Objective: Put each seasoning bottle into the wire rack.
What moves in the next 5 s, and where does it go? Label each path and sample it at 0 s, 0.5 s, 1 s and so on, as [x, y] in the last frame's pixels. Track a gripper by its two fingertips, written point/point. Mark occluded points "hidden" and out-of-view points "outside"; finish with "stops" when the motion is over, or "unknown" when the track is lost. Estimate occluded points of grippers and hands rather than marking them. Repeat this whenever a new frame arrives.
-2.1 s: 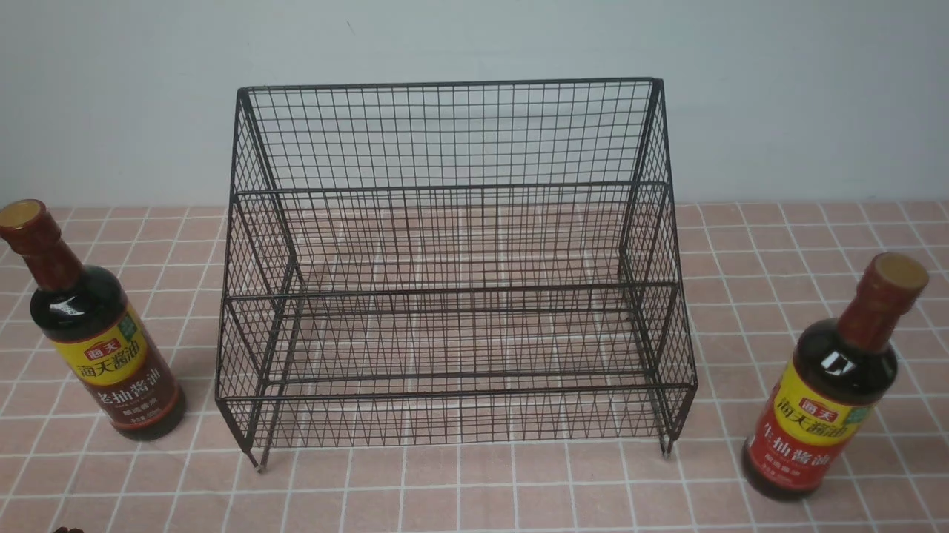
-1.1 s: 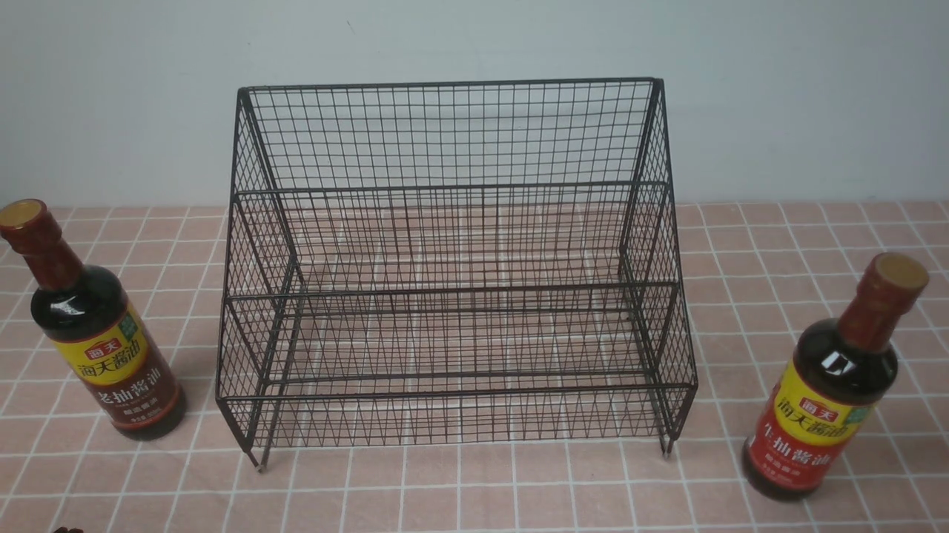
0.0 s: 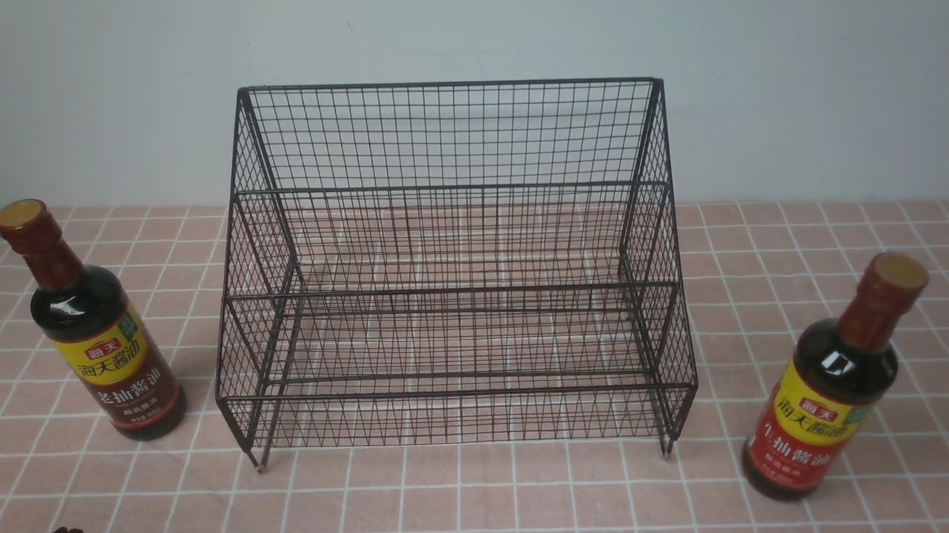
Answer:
red-label soy sauce bottle: [832, 383] [832, 383] [832, 383] [831, 384] [829, 388] [866, 154] [744, 135] [592, 151] [526, 250] [516, 246] [512, 247]
robot's right gripper: outside outside [819, 249]/[911, 240] [801, 300]/[888, 288] [826, 289]/[866, 281] outside outside outside [497, 141]/[523, 128] [483, 127]/[526, 108] outside

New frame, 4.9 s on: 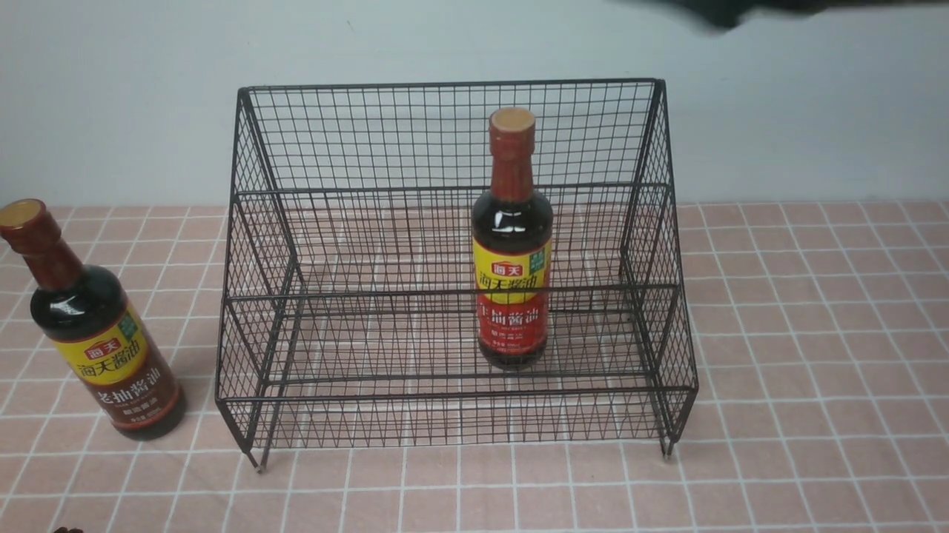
brown-label soy sauce bottle: [93, 329] [93, 329] [93, 329] [93, 329] [93, 329] [93, 329] [93, 329] [93, 329] [93, 329] [93, 329] [88, 290]
robot's left gripper: outside outside outside outside outside outside outside outside outside outside/[23, 181] outside/[82, 231]

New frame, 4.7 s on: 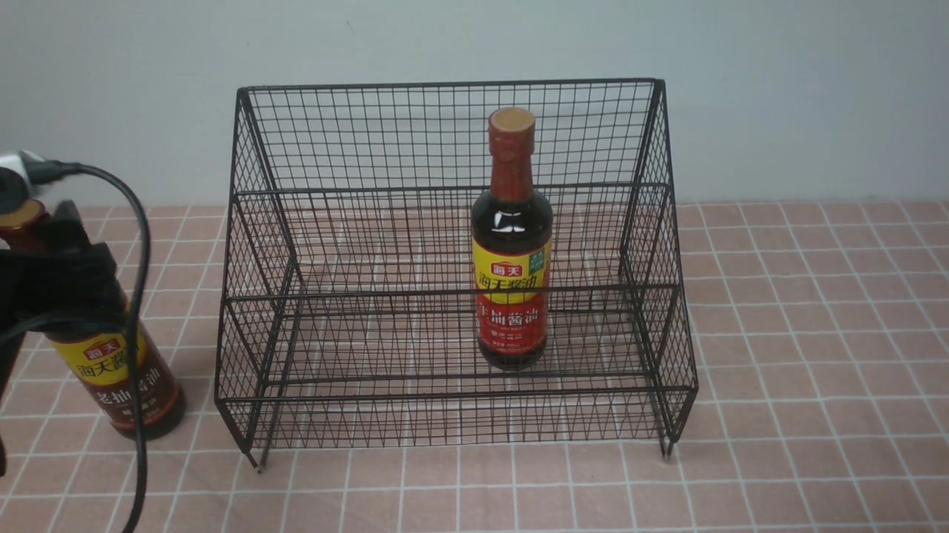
brown-label soy sauce bottle: [93, 329] [84, 257] [76, 193] [88, 239] [174, 247] [273, 248] [319, 293] [326, 315] stops
robot's left gripper: outside/[70, 210] [32, 223]/[74, 219] outside/[38, 21] outside/[42, 24] [96, 42]/[138, 36] [268, 79]/[306, 82] [321, 198]/[355, 206] [310, 195]/[365, 210] [212, 159]/[252, 175] [9, 445]/[10, 446] outside

